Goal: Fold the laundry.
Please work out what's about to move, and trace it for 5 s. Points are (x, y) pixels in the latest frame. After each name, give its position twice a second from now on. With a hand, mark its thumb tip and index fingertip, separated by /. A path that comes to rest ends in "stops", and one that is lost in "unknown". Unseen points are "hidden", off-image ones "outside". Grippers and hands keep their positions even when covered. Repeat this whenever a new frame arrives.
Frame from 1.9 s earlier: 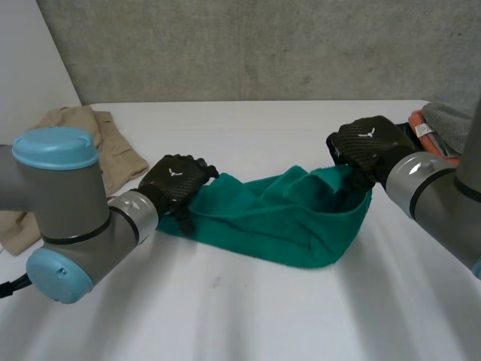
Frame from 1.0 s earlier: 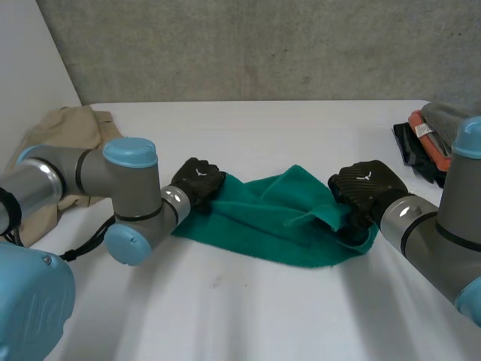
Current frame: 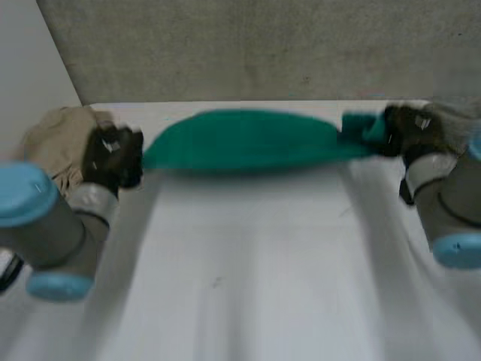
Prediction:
green towel: (252, 141) (249, 140) (246, 139) (245, 126) (249, 64) (240, 114) (267, 180) (267, 181) (263, 187) (265, 187) (257, 192)
left black-gloved robot hand: (139, 171)/(142, 161) (116, 153)/(118, 142) (93, 134)/(95, 124) (75, 108)/(76, 98) (74, 54)/(76, 44) (109, 142)/(112, 134) (113, 171)/(116, 162) (113, 174)/(115, 166) (108, 176)/(110, 168) (106, 180)/(108, 172) (92, 210)/(94, 202)
right black-gloved robot hand: (383, 150)/(382, 137) (407, 138)/(403, 123) (431, 125)/(424, 109) (446, 105)/(438, 88) (430, 50)/(424, 37) (373, 141)/(365, 131) (382, 208)/(338, 161) (367, 221)/(337, 205) (375, 217)/(348, 189) (360, 224)/(332, 205) (397, 234)/(356, 199)

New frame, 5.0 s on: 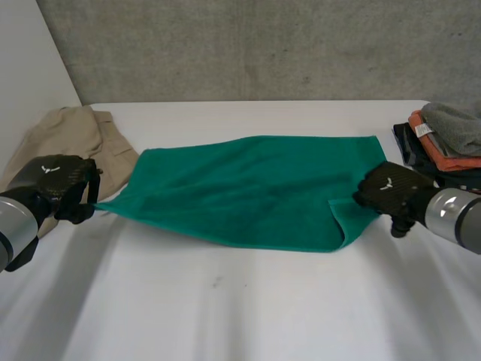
green towel: (257, 192) (257, 187) (269, 214) (241, 95) (181, 112) (130, 119) (135, 150) (129, 159) (139, 149) (199, 141) (241, 141)
left black-gloved robot hand: (92, 210)/(94, 202) (93, 195)/(95, 187) (92, 220)/(96, 213) outside (78, 131)/(82, 115) (75, 52)/(80, 38) (58, 21)/(62, 8) (56, 7)/(62, 1) (14, 17)/(19, 6) (50, 41)/(56, 30) (85, 72)/(92, 63)
right black-gloved robot hand: (397, 234)/(356, 199) (373, 218)/(347, 196) (401, 233)/(374, 214) outside (356, 186)/(334, 136) (275, 189)/(268, 128) (269, 188)/(267, 135) (259, 205)/(248, 149) (323, 141)/(316, 121) (369, 91)/(362, 78) (387, 87)/(380, 73)

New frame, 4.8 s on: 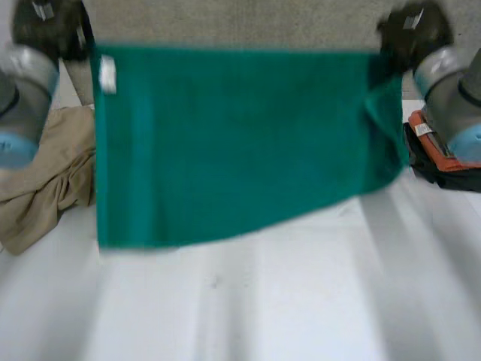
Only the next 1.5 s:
green towel: (240, 137) (242, 147) (243, 157) (244, 163)
left black-gloved robot hand: (85, 56)/(92, 47) (86, 96)/(91, 87) (87, 137)/(91, 128) (88, 161)/(91, 152)
right black-gloved robot hand: (390, 65)/(383, 51) (383, 119)/(376, 106) (376, 173)/(370, 161) (371, 205)/(367, 194)

